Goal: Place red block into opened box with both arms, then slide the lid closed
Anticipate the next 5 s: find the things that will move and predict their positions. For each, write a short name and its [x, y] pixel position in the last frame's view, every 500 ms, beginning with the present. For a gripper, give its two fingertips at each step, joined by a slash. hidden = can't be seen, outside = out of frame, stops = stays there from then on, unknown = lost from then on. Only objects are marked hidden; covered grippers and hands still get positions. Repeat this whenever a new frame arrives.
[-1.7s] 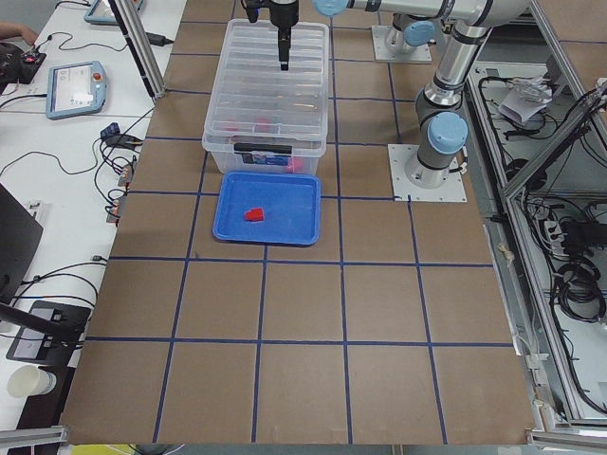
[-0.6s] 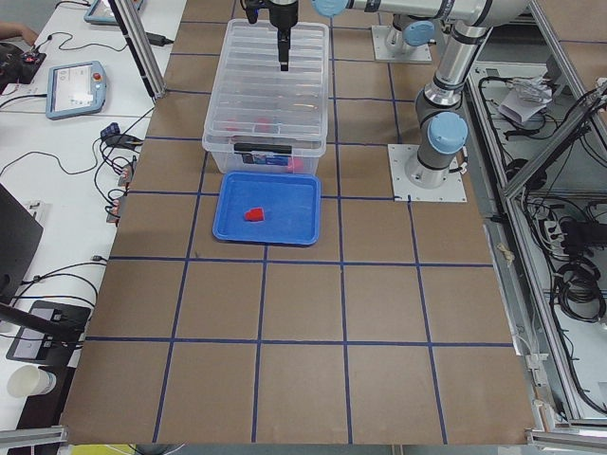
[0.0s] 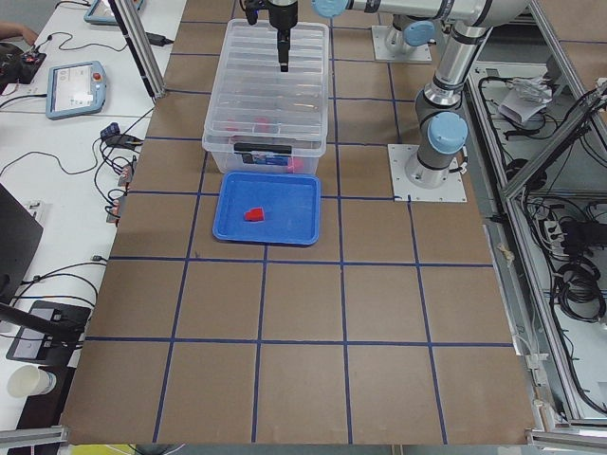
red block: [254, 215] [254, 215] [254, 215] [254, 215] [254, 215] [254, 215] [254, 215] [254, 215] [251, 212] [248, 209] [246, 206]
clear ribbed plastic lid: [271, 78] [272, 75] [272, 72] [273, 64] [274, 50] [275, 42] [275, 38] stops
black two-finger gripper: [285, 72]/[284, 66] [285, 72]/[284, 66] [285, 71]/[284, 66] [282, 78]/[281, 72] [277, 91]/[275, 84] [273, 122]/[271, 115] [270, 169]/[269, 160] [267, 212]/[266, 203] [261, 211]/[260, 202] [255, 210]/[254, 202] [249, 209]/[248, 201]

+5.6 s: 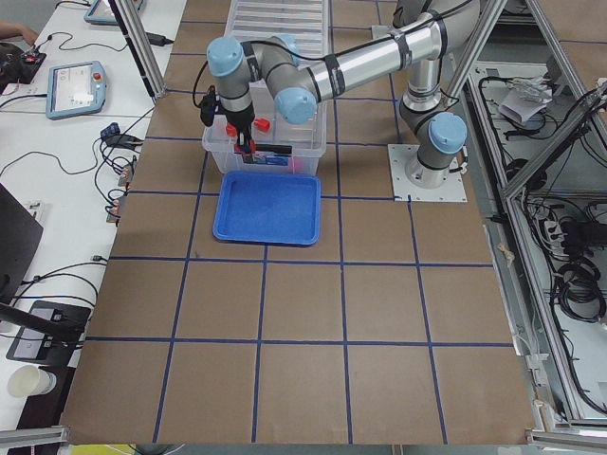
red block: [245, 148] [257, 108] [260, 119] hidden hidden hidden hidden hidden hidden hidden hidden
clear ribbed plastic lid: [276, 35] [276, 35] [276, 35] [276, 35] [276, 35] [276, 35] [276, 35] [276, 35] [276, 35] [275, 44] [273, 59]
black two-finger gripper: [248, 154]/[246, 145] [258, 113]/[256, 105] [262, 124]/[260, 116] [262, 137]/[261, 128] [259, 145]/[258, 137] [265, 123]/[264, 115] [273, 95]/[271, 86] [280, 66]/[278, 58] [276, 63]/[274, 54] [273, 67]/[272, 58] [274, 70]/[272, 62]

